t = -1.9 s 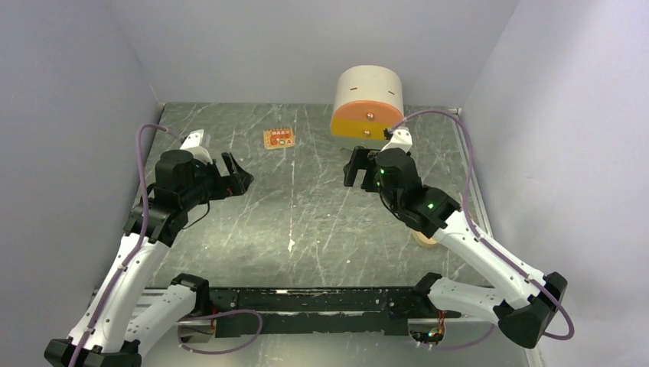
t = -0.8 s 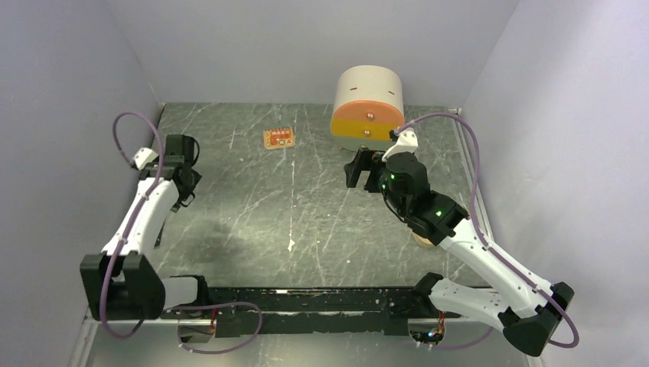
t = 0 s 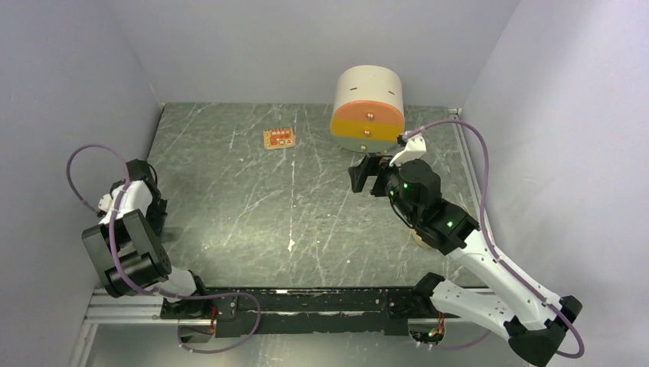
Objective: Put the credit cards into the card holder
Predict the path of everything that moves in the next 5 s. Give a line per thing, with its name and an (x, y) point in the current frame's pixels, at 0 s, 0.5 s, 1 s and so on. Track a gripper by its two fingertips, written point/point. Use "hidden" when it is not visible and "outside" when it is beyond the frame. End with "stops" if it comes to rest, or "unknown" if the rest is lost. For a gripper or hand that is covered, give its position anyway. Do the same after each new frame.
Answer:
blue card holder: hidden hidden hidden (268, 200) (294, 206) (300, 208) (300, 208) (294, 210) stops
robot's left gripper: (154, 242)/(158, 221) (153, 244)/(157, 224) (199, 218)/(208, 199) (281, 220)/(299, 209) (266, 198)/(280, 188) (268, 218)/(278, 209) (268, 227)/(277, 218) (270, 227)/(277, 219) (260, 215)/(268, 206) (231, 202)/(247, 188) (216, 201)/(235, 188)
robot's right gripper: (351, 167)/(381, 167) (352, 168)/(384, 168) (354, 172)/(386, 171) (355, 173)/(387, 173) (340, 182)/(369, 179) (312, 193)/(328, 189) (292, 200)/(308, 192) (298, 221)/(310, 215) (300, 208)/(312, 204) (293, 202)/(300, 199) (291, 209)/(298, 207)

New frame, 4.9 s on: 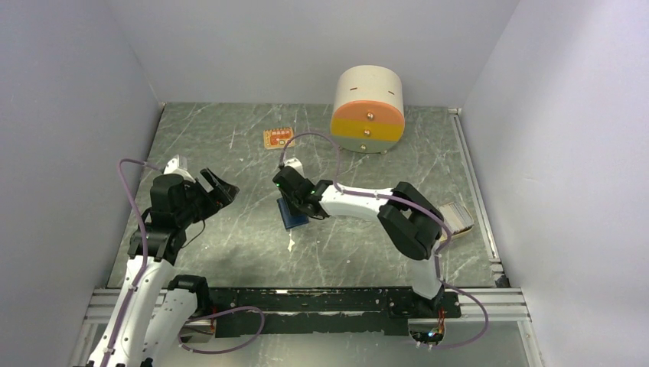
blue card holder: (293, 212) (293, 212) (294, 217) (295, 222) (297, 225) (299, 227) (303, 229) (304, 228) (307, 226) (311, 224) (313, 225)
robot's left gripper: (216, 200)/(236, 187) (216, 201)/(235, 189) (233, 210)/(246, 201) (252, 218)/(265, 208) (272, 220)/(284, 212) (270, 222)/(282, 214) (278, 229)/(291, 222) (286, 228)/(297, 223) (292, 225)/(300, 221) stops
robot's right gripper: (291, 209)/(298, 206) (297, 206)/(297, 206) (299, 210)/(299, 210) (296, 208)/(297, 208) (298, 206)/(298, 206) (307, 207)/(307, 207) (325, 216)/(326, 216) (331, 215)/(331, 215) (335, 216)/(335, 216) (340, 218)/(340, 218) (342, 219)/(343, 219)

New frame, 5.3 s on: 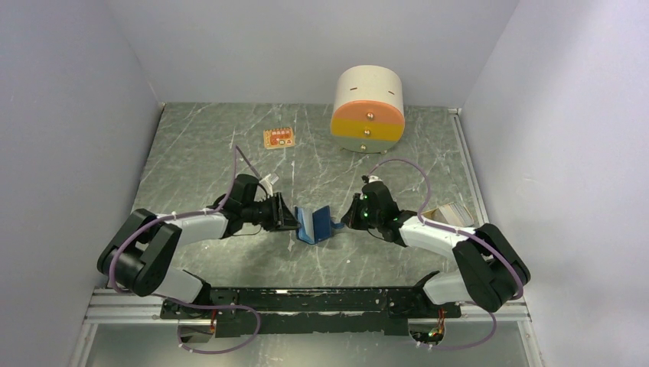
robot's right gripper: (343, 220)/(343, 220) (340, 216)/(349, 217) (304, 213)/(322, 211) (301, 226)/(320, 224) (314, 229)/(325, 227) (319, 232)/(328, 231) (320, 232)/(328, 231) (318, 228)/(329, 226) (306, 214)/(315, 213) (301, 224)/(305, 224) (307, 231)/(310, 230)

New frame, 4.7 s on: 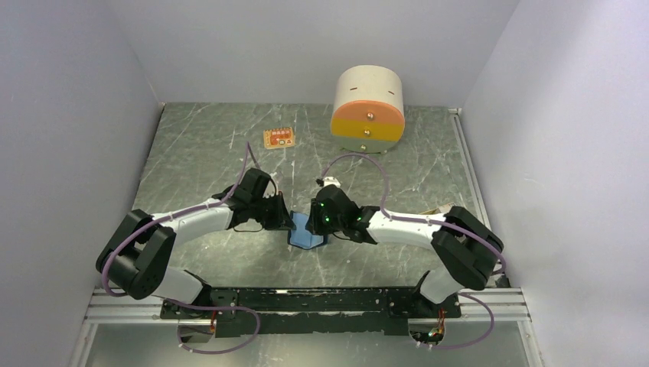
tan oval tray of cards: (442, 225) (442, 225) (442, 225) (442, 225) (442, 225) (442, 225) (439, 224) (435, 222) (423, 220) (409, 218) (405, 217)
light grey credit card: (445, 221) hidden hidden (445, 221) hidden hidden hidden hidden hidden (410, 216) (410, 215)
robot's right gripper: (306, 227)/(309, 226) (306, 230)/(308, 230) (314, 229)/(317, 229) (324, 228)/(333, 227) (366, 199)/(389, 204) (393, 208)/(417, 218) (400, 208)/(420, 219) (394, 211)/(409, 216) (385, 212)/(396, 214) (365, 212)/(376, 212) (378, 188)/(401, 188)

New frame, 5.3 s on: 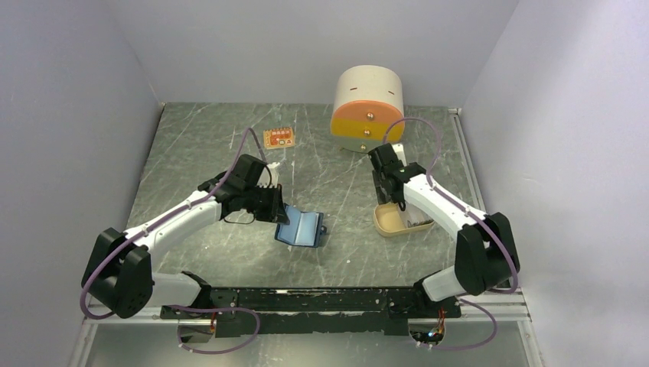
light grey credit card: (410, 215) (410, 215) (410, 215) (410, 215) (409, 214) (397, 213) (367, 216) (337, 219) (320, 227) (318, 231) (315, 234)
robot's left gripper: (288, 221)/(288, 221) (289, 223)/(290, 223) (289, 223)/(290, 223) (289, 223)/(290, 223) (289, 223)/(289, 223) (288, 224)/(289, 224) (290, 231)/(290, 231) (298, 226)/(299, 226) (294, 231)/(298, 229) (289, 235)/(292, 234) (287, 237)/(292, 236)
robot's right gripper: (391, 199)/(415, 195) (399, 212)/(421, 205) (403, 209)/(423, 202) (405, 206)/(418, 203) (407, 203)/(414, 201) (405, 200)/(407, 199) (397, 189)/(397, 189) (346, 193)/(346, 193) (305, 223)/(305, 223) (313, 225)/(314, 225) (313, 228)/(313, 228)

